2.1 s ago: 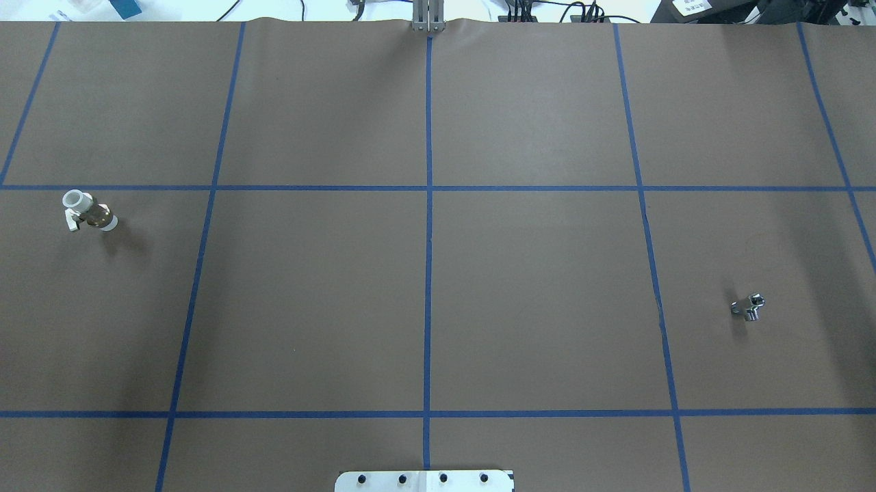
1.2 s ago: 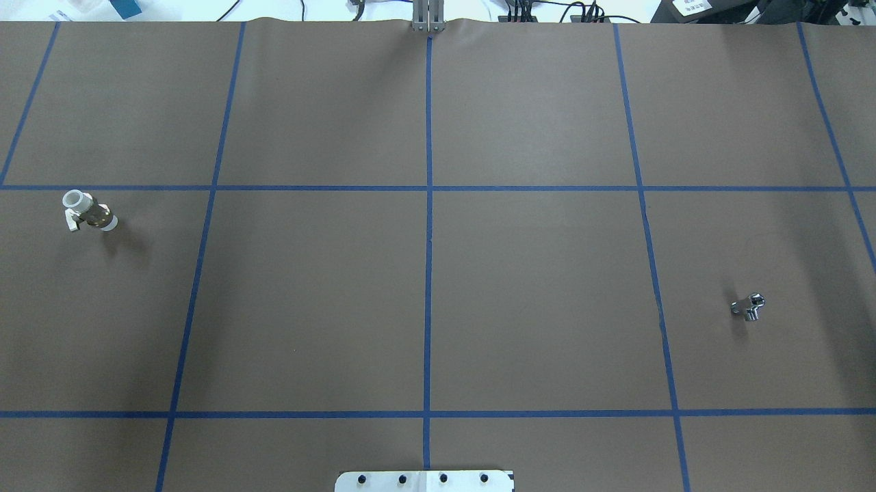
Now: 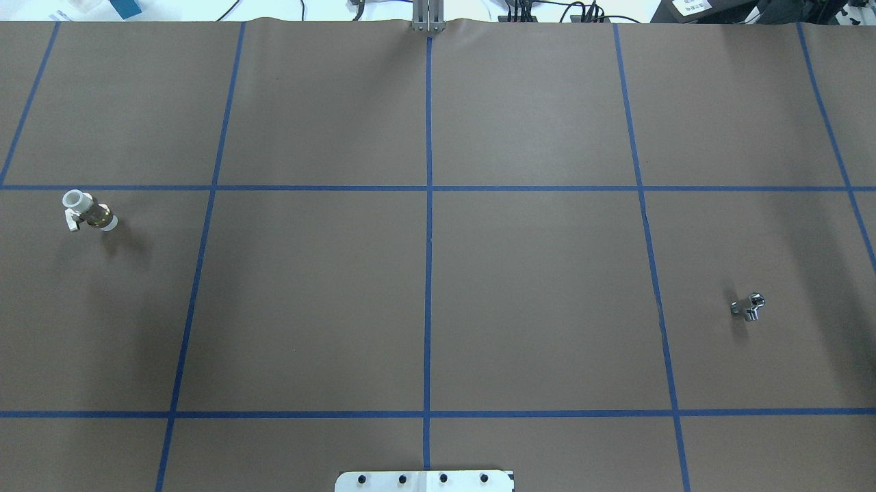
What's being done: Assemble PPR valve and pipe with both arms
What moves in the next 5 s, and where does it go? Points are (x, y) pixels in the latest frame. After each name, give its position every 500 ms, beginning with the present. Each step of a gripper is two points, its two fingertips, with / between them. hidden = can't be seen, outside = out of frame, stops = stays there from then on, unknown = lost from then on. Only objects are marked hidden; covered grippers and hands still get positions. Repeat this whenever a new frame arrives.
white PPR valve with metal handle: (90, 212) (90, 212) (90, 212) (90, 212) (90, 212) (96, 209) (131, 199) (213, 201) (333, 223) (416, 230) (430, 238)
robot's left gripper: outside (24, 202)/(68, 215) (58, 195)/(101, 207) (67, 200)/(107, 212) (71, 205)/(103, 214) (82, 202)/(103, 209) (105, 184)/(127, 190) (209, 199)/(233, 200) (326, 224)/(351, 222) (409, 225)/(434, 220) (420, 233)/(444, 228)

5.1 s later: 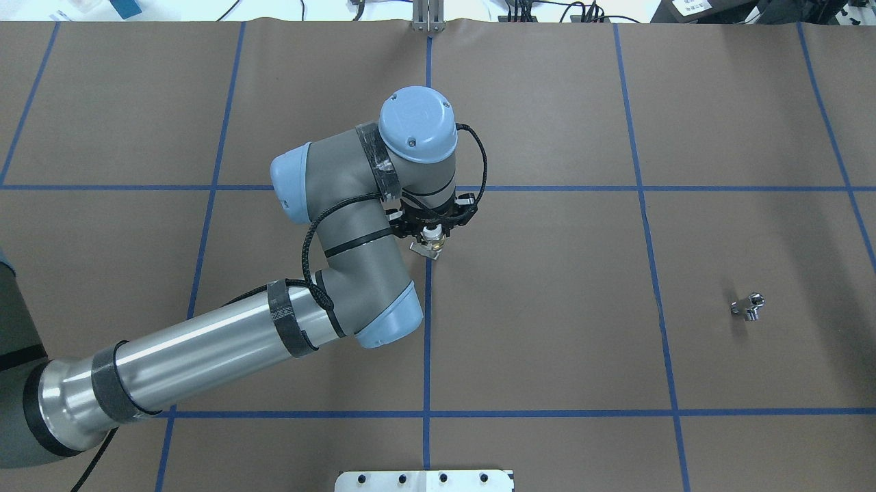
chrome pipe fitting: (747, 307) (747, 307) (747, 307) (747, 307) (747, 307) (747, 307) (747, 307) (747, 307) (747, 307) (738, 304) (672, 276)
robot's left gripper: (420, 235)/(444, 230) (416, 237)/(440, 233) (415, 236)/(440, 233) (412, 231)/(449, 228) (380, 221)/(436, 217) (262, 224)/(321, 235) (144, 202)/(197, 226) (122, 198)/(173, 225) stops
robot's right gripper: outside outside outside outside outside (820, 183)/(873, 184) (777, 223)/(831, 224) (750, 279)/(803, 278) (730, 299)/(781, 297) (736, 303)/(762, 302) (729, 296)/(743, 295)

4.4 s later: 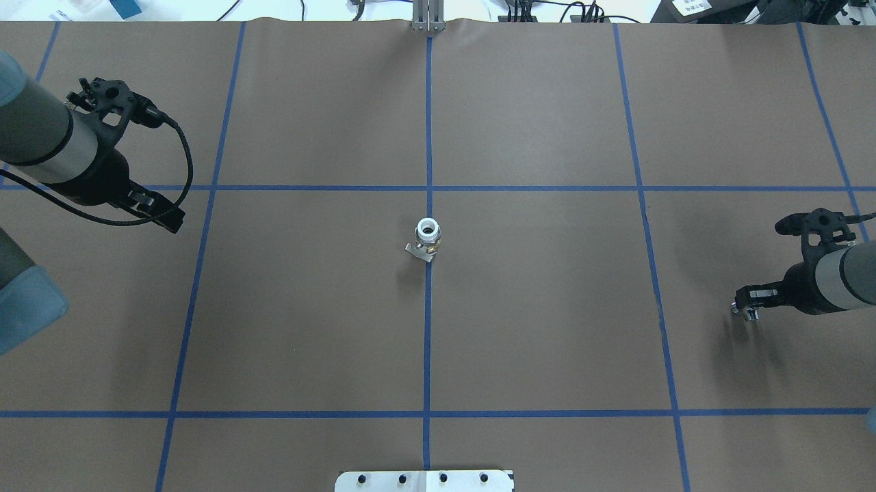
chrome pipe fitting: (747, 307) (680, 279) (613, 251) (547, 223) (470, 200) (436, 202) (427, 220) stops
robot's left gripper: (123, 202)/(177, 225) (125, 203)/(178, 226) (108, 213)/(161, 235) (95, 220)/(149, 242) stops
robot's right gripper: (734, 303)/(766, 301) (733, 299)/(748, 298) (665, 261)/(679, 260) (548, 220)/(564, 222) (459, 196)/(475, 201) (428, 198)/(444, 203) (420, 216)/(436, 221) stops

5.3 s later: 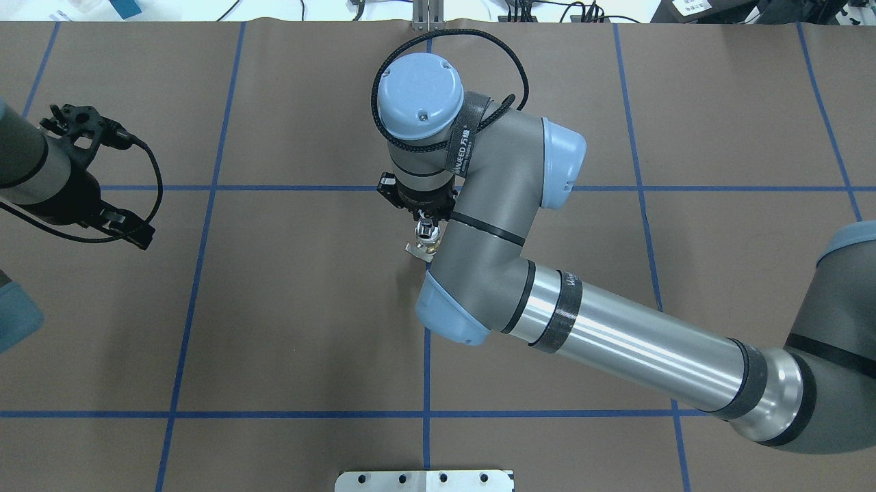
robot's left gripper: (92, 222)/(146, 242) (92, 222)/(146, 242) (92, 222)/(146, 242) (92, 221)/(146, 242) (92, 221)/(147, 242) (60, 207)/(116, 227) outside outside outside outside outside
robot's right gripper: (419, 217)/(435, 221) (420, 217)/(436, 222) (414, 215)/(444, 223) (412, 215)/(448, 224) (406, 212)/(451, 223) (422, 180)/(477, 192) (537, 158)/(594, 163) (674, 142)/(731, 136) (822, 156)/outside outside outside

